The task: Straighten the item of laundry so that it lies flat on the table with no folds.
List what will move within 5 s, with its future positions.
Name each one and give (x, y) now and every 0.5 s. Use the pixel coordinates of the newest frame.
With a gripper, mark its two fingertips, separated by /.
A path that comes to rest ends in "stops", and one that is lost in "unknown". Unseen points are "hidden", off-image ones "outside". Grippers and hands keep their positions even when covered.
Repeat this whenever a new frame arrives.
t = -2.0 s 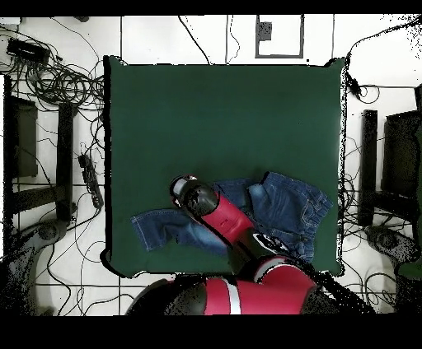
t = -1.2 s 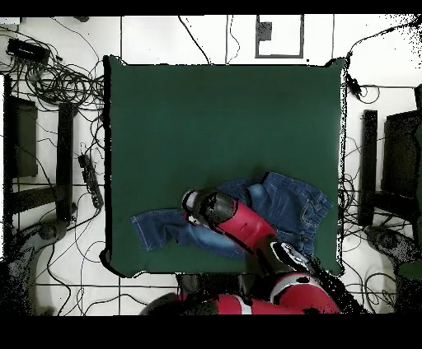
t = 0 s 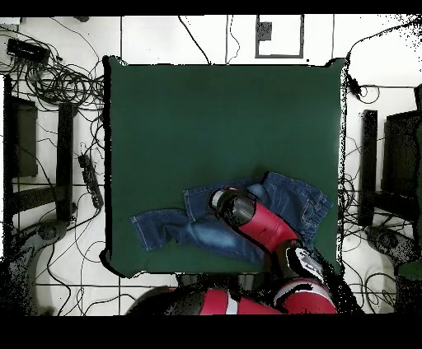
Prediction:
robot gripper: (215, 203)/(224, 194) (212, 203)/(222, 194) (201, 201)/(209, 191) (200, 201)/(207, 190) (213, 207)/(218, 196) (214, 213)/(218, 200) (209, 208)/(213, 195) (208, 204)/(212, 191) (207, 200)/(210, 188) (203, 198)/(206, 185) (200, 197)/(203, 184)

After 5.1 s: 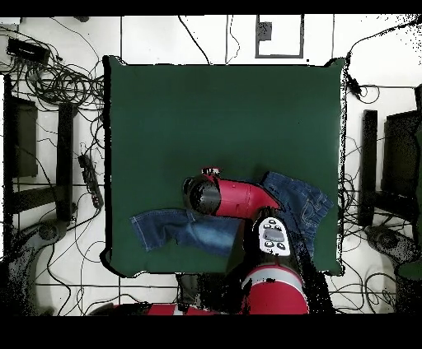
robot gripper: (200, 197)/(202, 184) (198, 197)/(201, 184) (193, 197)/(195, 183) (184, 199)/(186, 186) (183, 202)/(184, 189) (179, 204)/(180, 191) (178, 205)/(179, 192) (179, 205)/(180, 192) (182, 206)/(183, 193) (183, 206)/(185, 192) (184, 201)/(186, 188)

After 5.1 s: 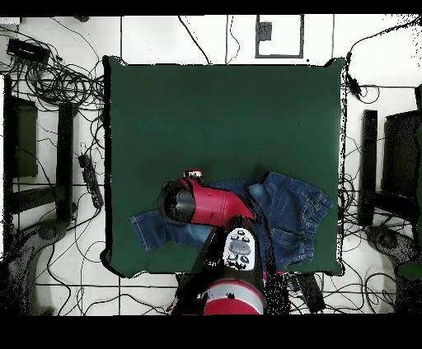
robot gripper: (184, 200)/(186, 187) (175, 192)/(177, 178) (173, 190)/(176, 177) (171, 194)/(174, 181) (174, 203)/(177, 190) (183, 214)/(186, 201) (187, 218)/(189, 205) (188, 221)/(191, 208) (188, 220)/(189, 211) (190, 214)/(191, 209) (194, 206)/(195, 202)

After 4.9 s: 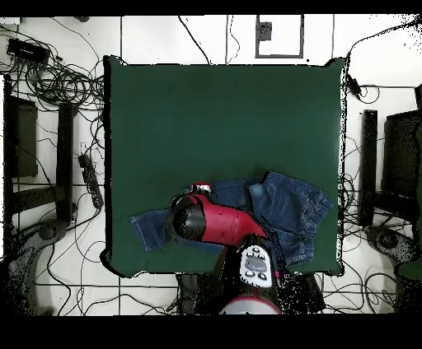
blue jeans: (244, 221) (244, 221) (244, 221) (243, 221) (243, 220) (242, 219) (241, 216) (238, 210) (237, 206) (236, 204) (234, 196)
robot gripper: (193, 207)/(194, 204) (195, 202)/(196, 199) (190, 201)/(191, 197) (181, 197)/(182, 194) (183, 196)/(183, 193) (183, 192)/(184, 188) (174, 177)/(175, 174) (167, 155)/(168, 152) (164, 140)/(165, 136) (163, 132)/(164, 129) (158, 119)/(159, 116)

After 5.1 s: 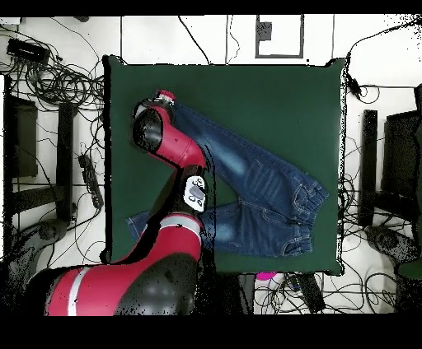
blue jeans: (233, 194) (229, 188) stops
robot gripper: (156, 115)/(158, 111) (150, 107)/(151, 104) (147, 103)/(148, 100) (148, 113)/(153, 101) (148, 124)/(153, 112) (135, 137)/(141, 125) (123, 153)/(129, 142) (130, 174)/(137, 163) (146, 192)/(154, 182) (151, 203)/(160, 193) (139, 211)/(147, 200)

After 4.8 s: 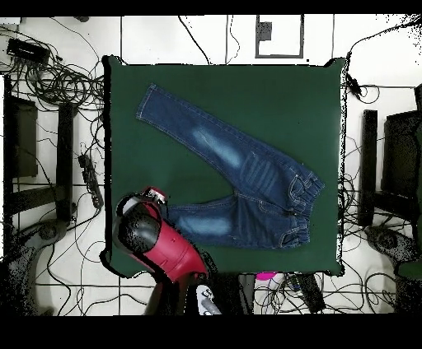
robot gripper: (143, 207)/(151, 197) (133, 216)/(140, 205) (133, 216)/(140, 205) (135, 215)/(142, 203) (140, 212)/(148, 202) (140, 212)/(148, 202) stops

